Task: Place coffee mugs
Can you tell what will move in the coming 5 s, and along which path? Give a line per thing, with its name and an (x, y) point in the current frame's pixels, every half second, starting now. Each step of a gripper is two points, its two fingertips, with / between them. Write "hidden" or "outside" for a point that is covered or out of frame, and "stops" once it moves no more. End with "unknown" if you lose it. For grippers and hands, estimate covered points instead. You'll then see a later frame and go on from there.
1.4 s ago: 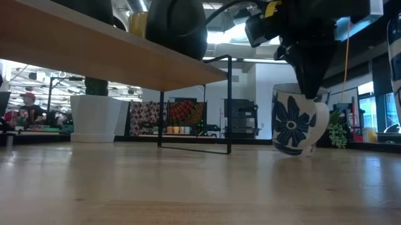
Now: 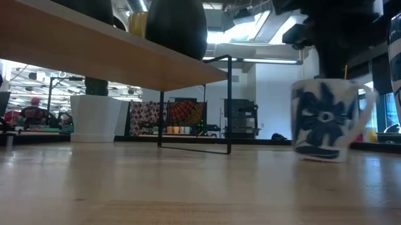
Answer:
white mug with blue flowers: (328, 120) (322, 120) (317, 120) hidden hidden hidden hidden (128, 1) (126, 5) (126, 7) (121, 7)
robot's right gripper: (331, 78)/(330, 78) (335, 70)/(320, 77) (324, 90)/(316, 93) (309, 50)/(309, 50) outside outside outside outside outside outside outside

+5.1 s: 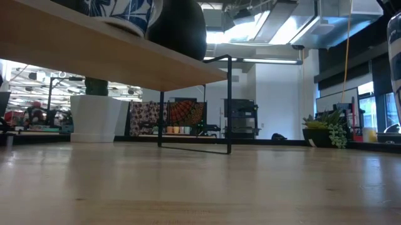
white mug with blue flowers: (120, 6) (116, 7) (112, 7) (112, 8) (115, 9) (121, 11) stops
white mug with blue pattern: (397, 70) (397, 70) (397, 70) (397, 70) (397, 70) (397, 70) (397, 70) (397, 70) (396, 77) (392, 94) hidden
robot's left gripper: (95, 51)/(98, 40) (95, 51)/(98, 40) (95, 51)/(98, 40) (95, 51)/(98, 40) (95, 51)/(99, 40) (95, 51)/(98, 40) (95, 51)/(99, 39) (95, 49)/(97, 36) (95, 48)/(97, 36) (98, 38)/(98, 25) outside

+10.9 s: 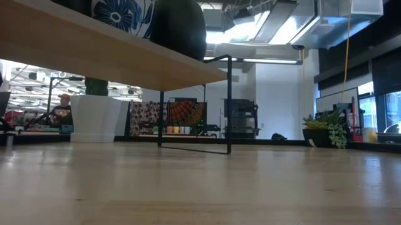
robot's left gripper: outside outside outside outside (85, 8)/(85, 8) (90, 66)/(90, 66) (99, 71)/(99, 71) stops
robot's right gripper: outside outside outside (314, 19)/(311, 22) (311, 32)/(308, 35) (313, 39)/(309, 41) (311, 53)/(308, 55) (314, 72)/(310, 73) (374, 25)/(360, 28) (382, 22)/(367, 24) (380, 24)/(366, 25)

